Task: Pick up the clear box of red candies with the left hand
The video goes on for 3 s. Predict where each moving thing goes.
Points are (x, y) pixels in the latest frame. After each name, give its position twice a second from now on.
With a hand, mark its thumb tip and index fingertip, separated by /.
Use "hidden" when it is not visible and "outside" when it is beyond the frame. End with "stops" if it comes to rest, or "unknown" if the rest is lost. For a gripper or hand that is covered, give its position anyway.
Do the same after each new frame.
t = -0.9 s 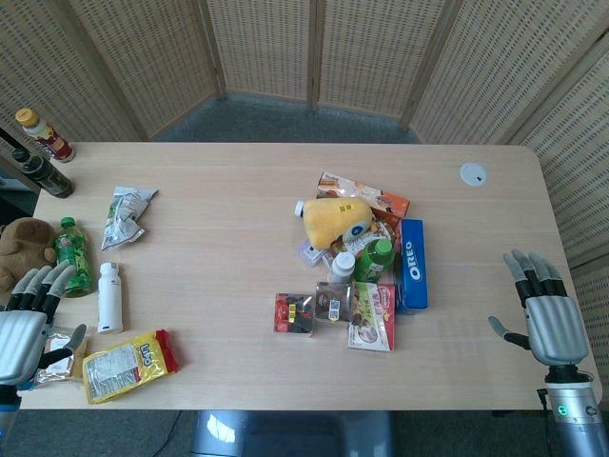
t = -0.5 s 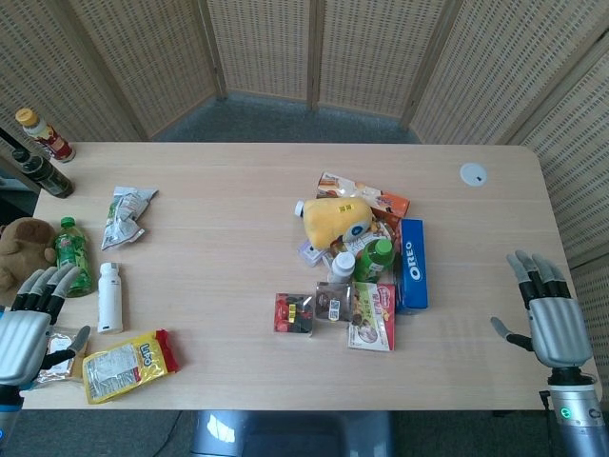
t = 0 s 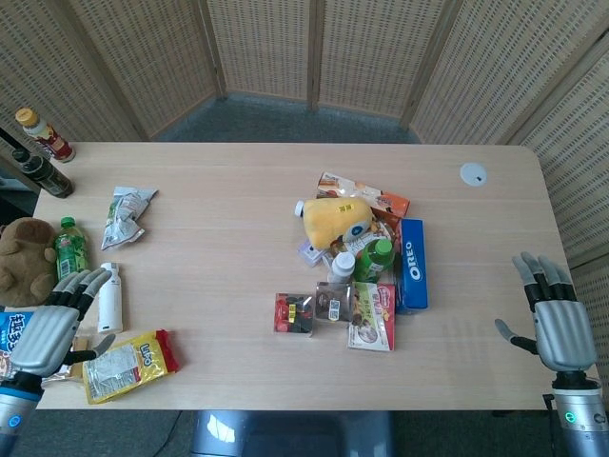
clear box of red candies: (294, 314) (294, 314) (294, 314) (294, 314) (294, 314) (280, 301) (258, 275)
left hand: (113, 335)/(110, 272) (198, 333)/(196, 266) (251, 333)/(256, 270) (276, 344)/(283, 283) (284, 338)/(295, 277) (275, 322)/(282, 274) (255, 297)/(260, 250)
right hand: (497, 321)/(515, 257) (509, 325)/(531, 261) (519, 328)/(543, 264) (525, 329)/(553, 266) (535, 333)/(565, 268) (533, 333)/(563, 268) (527, 332)/(555, 268)

